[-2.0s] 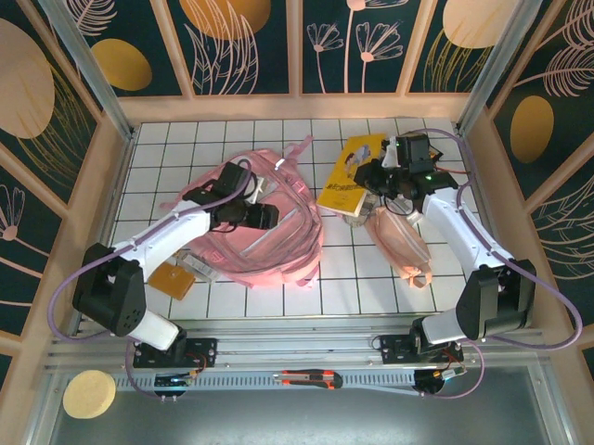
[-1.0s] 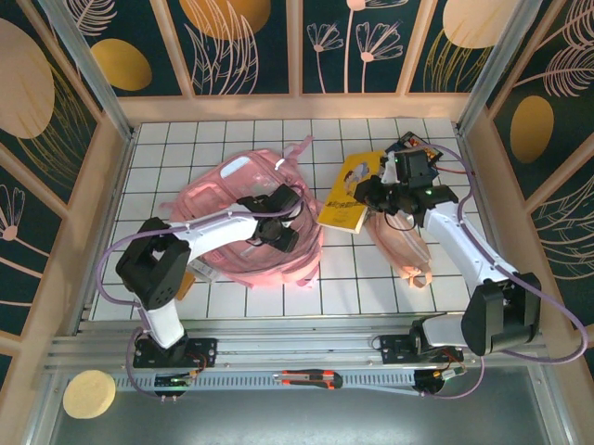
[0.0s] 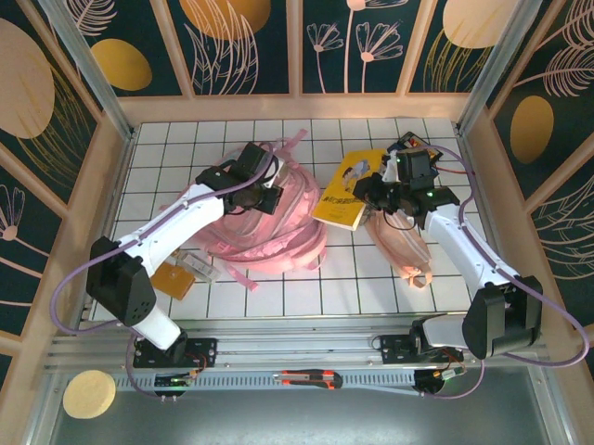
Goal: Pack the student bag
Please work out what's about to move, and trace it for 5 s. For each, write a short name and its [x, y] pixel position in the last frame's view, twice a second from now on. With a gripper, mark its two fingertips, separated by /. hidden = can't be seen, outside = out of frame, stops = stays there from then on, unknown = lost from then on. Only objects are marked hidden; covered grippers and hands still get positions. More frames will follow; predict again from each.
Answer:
yellow book: [350, 188] [350, 194] [332, 202] [299, 198] hidden hidden hidden hidden hidden hidden hidden
dark blue notebook: [406, 166] [406, 166] [406, 166] [406, 166] [406, 166] [406, 166] [405, 166] [404, 165] [402, 164] [390, 165] [370, 166]
orange-brown wallet: [172, 280] [172, 280] [172, 280] [171, 281] [170, 284] [168, 288] stops
small clear plastic case: [198, 266] [198, 266] [198, 266] [198, 267] [201, 272] [204, 277] stops
robot's left gripper: [271, 198]/[272, 198] [269, 197]/[270, 197] [269, 188]/[270, 189] [269, 181]/[270, 182] [265, 182]/[266, 182] [263, 179]/[263, 179] [267, 167]/[285, 170] [269, 181]/[288, 183] [267, 190]/[286, 192] [267, 195]/[285, 197] [272, 191]/[289, 190]
robot's right gripper: [353, 192]/[356, 193] [363, 196]/[365, 198] [330, 205]/[332, 207] [282, 197]/[284, 199] [278, 199]/[290, 209] [313, 186]/[328, 198] [411, 182]/[421, 198] [415, 187]/[423, 201] [415, 186]/[420, 194] [408, 185]/[408, 185] [381, 158]/[381, 159]

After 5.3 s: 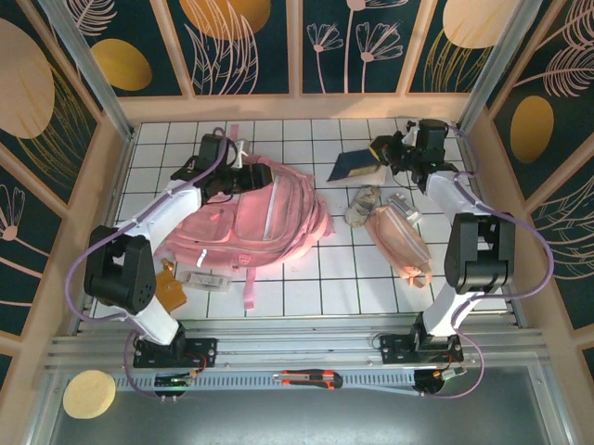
pink backpack: [249, 210] [249, 210] [249, 210] [249, 210] [249, 210] [249, 210] [249, 210] [249, 210] [248, 210] [245, 212] [237, 217]
dark blue notebook: [358, 167] [359, 169] [359, 169] [355, 168] [348, 166] [342, 165] [338, 164] [335, 163] [333, 161] [325, 158] [308, 153]
orange-brown wallet: [167, 291] [167, 291] [167, 291] [166, 291] [165, 290] [164, 290] [164, 290] [164, 290] [164, 290] [162, 292] [155, 297]
small clear plastic case: [206, 281] [206, 281] [206, 281] [206, 281] [206, 281] [206, 281] [206, 281] [206, 281] [206, 281] [203, 284] [196, 290]
robot's left gripper: [255, 181]/[271, 177] [239, 173]/[254, 167] [255, 170]/[268, 164] [294, 152]/[308, 147] [313, 153]/[326, 149] [304, 166]/[319, 163] [304, 168]/[318, 165] [305, 167]/[314, 165] [308, 162]/[311, 161] [298, 146]/[300, 145] [265, 153]/[268, 153]
robot's right gripper: [369, 145]/[369, 145] [329, 140]/[333, 145] [378, 168]/[391, 181] [378, 168]/[390, 179] [373, 169]/[383, 177] [361, 170]/[369, 177] [357, 168]/[366, 176] [352, 168]/[357, 173] [347, 168]/[353, 174] [345, 160]/[353, 167] [305, 174]/[316, 183]

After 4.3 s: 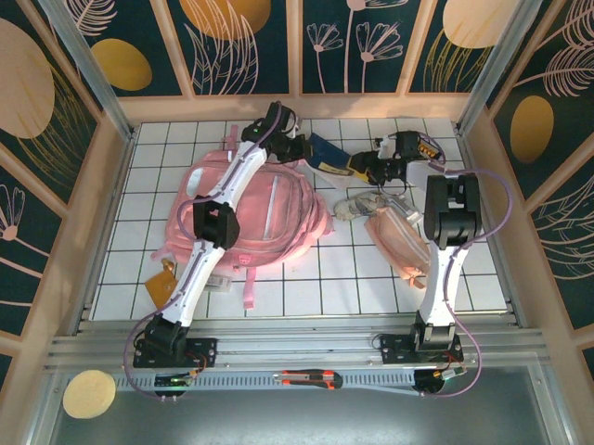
pink backpack: [248, 210] [240, 215] [232, 219] [229, 222] [230, 224] stops
dark blue notebook: [332, 160] [315, 155] [297, 149] [286, 146] [285, 146] [285, 146] [284, 158] [283, 190] [267, 211] [266, 205] [265, 176]
orange-brown wallet: [164, 290] [158, 295] [151, 299] [147, 302] hidden hidden hidden [150, 300] stops
small clear plastic case: [206, 281] [199, 287] [191, 294] [187, 299] stops
robot's left gripper: [306, 154]/[308, 154] [279, 148]/[282, 147] [257, 147]/[260, 146] [268, 131]/[271, 131] [270, 132]/[273, 131] [229, 150]/[264, 146] [193, 206]/[226, 199] [216, 192]/[239, 182] [227, 189]/[246, 185] [242, 193]/[242, 193] [238, 167]/[239, 166]
robot's right gripper: [347, 166]/[354, 173] [320, 167]/[330, 175] [298, 175]/[309, 194] [294, 155]/[296, 173] [295, 145]/[294, 154] [298, 149]/[298, 151] [296, 155]/[297, 157] [308, 181]/[309, 182] [273, 209]/[274, 210] [272, 200]/[279, 204] [287, 181]/[301, 195]

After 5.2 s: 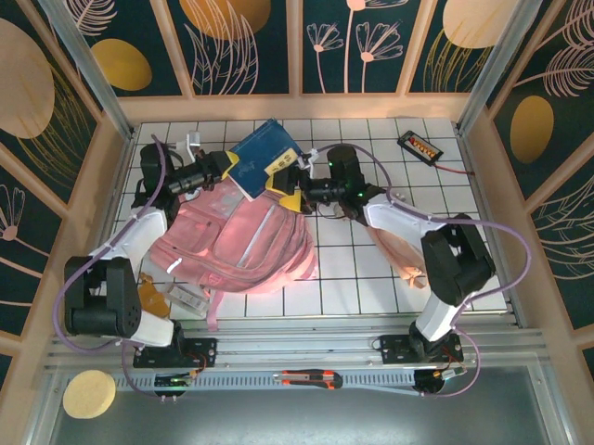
pink backpack: [233, 228] [233, 228] [233, 228] [233, 228] [233, 228] [249, 221] [265, 214] [266, 209] [267, 203] [265, 200] [262, 195]
dark blue notebook: [264, 159] [258, 164] [307, 163] [336, 181] [345, 191] [323, 200] [302, 209] hidden hidden hidden hidden
robot's left gripper: [236, 160]/[237, 158] [233, 169]/[233, 167] [232, 185]/[241, 172] [261, 227]/[283, 231] [272, 234]/[277, 237] [266, 186]/[266, 186] [279, 179]/[280, 179] [281, 171]/[282, 171] [281, 173]/[297, 173] [222, 219]/[243, 215] [219, 257]/[236, 245]
robot's right gripper: [268, 186]/[281, 201] [261, 152]/[268, 164] [298, 158]/[299, 160] [352, 177]/[354, 178] [351, 182]/[353, 184] [344, 199]/[346, 201] [300, 197]/[304, 201] [313, 184]/[333, 201] [355, 206]/[377, 226] [317, 235]/[341, 250] [320, 203]/[331, 210]

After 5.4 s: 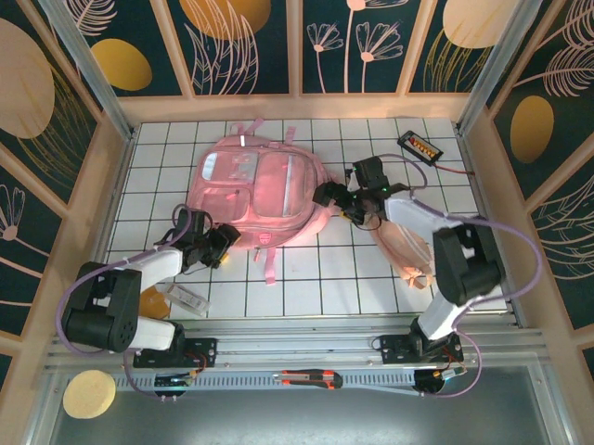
pink backpack: [260, 191] [266, 181] [274, 170] [277, 167] [277, 167] [278, 167] [275, 168] [269, 170] [257, 176] [246, 179] [239, 181]
robot's left gripper: [227, 253]/[238, 237] [241, 219]/[242, 218] [252, 191]/[253, 190] [255, 182]/[255, 181] [255, 183]/[256, 182] [257, 182]/[257, 181] [258, 181]/[258, 180] [246, 191]/[246, 190] [222, 210]/[222, 209] [200, 213]/[210, 194] [233, 242]/[242, 215]
robot's right gripper: [316, 201]/[339, 213] [296, 217]/[319, 221] [275, 214]/[292, 216] [276, 195]/[292, 200] [272, 193]/[285, 198] [269, 198]/[278, 201] [278, 201]/[278, 201] [299, 211]/[299, 211] [323, 216]/[323, 216] [300, 220]/[301, 220] [282, 231]/[282, 231]

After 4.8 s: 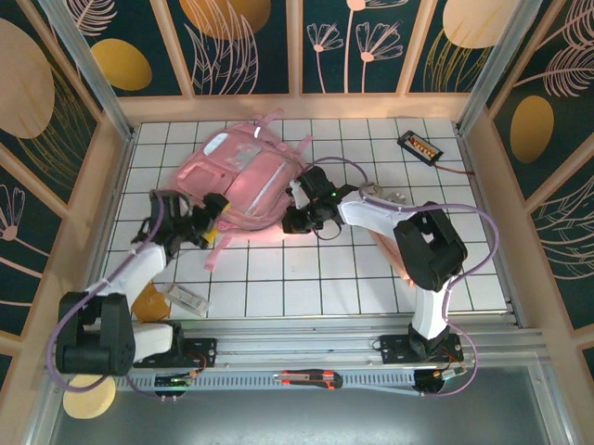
robot's left gripper: [215, 228]/[226, 204] [248, 249]/[256, 222] [263, 234]/[264, 233] [236, 236]/[237, 235] [221, 227]/[222, 227] [222, 228]/[222, 228] [221, 228]/[222, 228] [221, 229]/[222, 228] [204, 222]/[209, 218] [209, 248]/[221, 223] [232, 227]/[232, 225]
robot's right gripper: [284, 230]/[285, 230] [276, 236]/[276, 236] [278, 236]/[278, 236] [317, 201]/[318, 201] [291, 222]/[304, 221] [275, 211]/[291, 205] [275, 222]/[288, 214] [282, 217]/[282, 217] [268, 227]/[269, 227] [255, 226]/[256, 226] [258, 227]/[258, 227]

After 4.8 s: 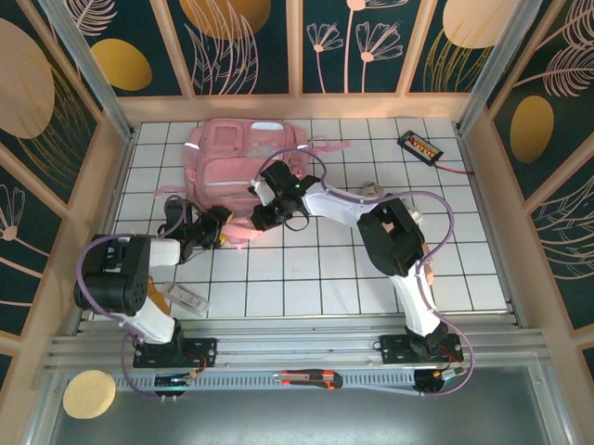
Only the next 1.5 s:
robot's left gripper: [228, 231]/[232, 215] [231, 227]/[232, 224] [227, 226]/[229, 223] [216, 229]/[218, 226]
robot's right gripper: [255, 226]/[256, 226] [258, 228]/[263, 226] [259, 228]/[260, 228] [300, 210]/[300, 210]

